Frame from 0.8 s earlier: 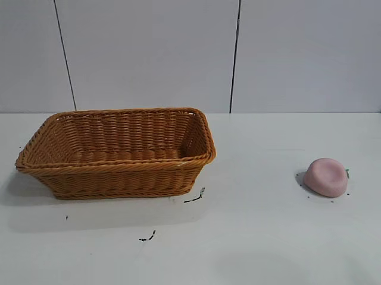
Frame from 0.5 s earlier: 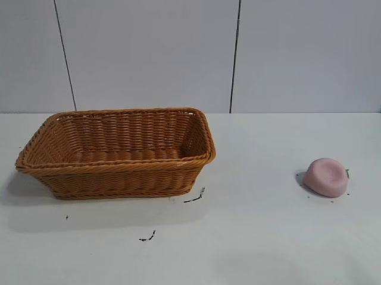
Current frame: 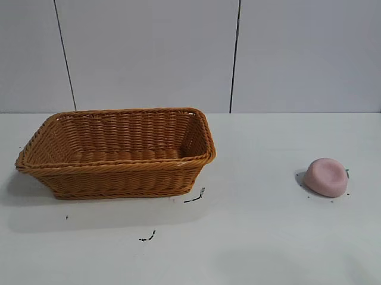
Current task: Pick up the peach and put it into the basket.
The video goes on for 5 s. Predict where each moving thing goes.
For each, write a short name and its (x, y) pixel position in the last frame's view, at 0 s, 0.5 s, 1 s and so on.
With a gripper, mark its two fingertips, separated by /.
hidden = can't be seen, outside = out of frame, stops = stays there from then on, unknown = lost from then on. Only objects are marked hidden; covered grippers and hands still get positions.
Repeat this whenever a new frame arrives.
pink peach: (326, 177) (326, 177) (326, 177) (326, 177) (326, 177) (326, 177) (326, 177) (328, 170) (312, 113) (265, 52) (173, 80)
black robot gripper: outside outside outside (335, 127)/(380, 125) (321, 125)/(376, 122) (309, 147)/(366, 145) (305, 175)/(356, 173) (318, 175)/(344, 169) (306, 118)/(320, 108) (259, 57)/(274, 47) (166, 83)/(184, 71)

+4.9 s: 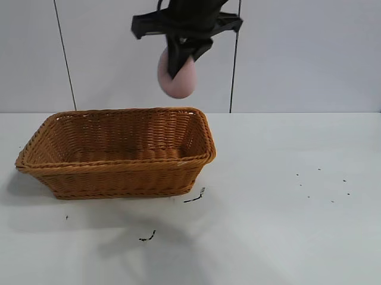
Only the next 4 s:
pink peach: (177, 72) (161, 108) (145, 144) (140, 153) stops
black robot gripper: (173, 78)/(187, 67) (146, 97)/(177, 85) (120, 117)/(167, 104) (149, 92)/(198, 83) (232, 74)/(279, 70) (300, 61)/(340, 60) (344, 42)/(368, 41) outside outside

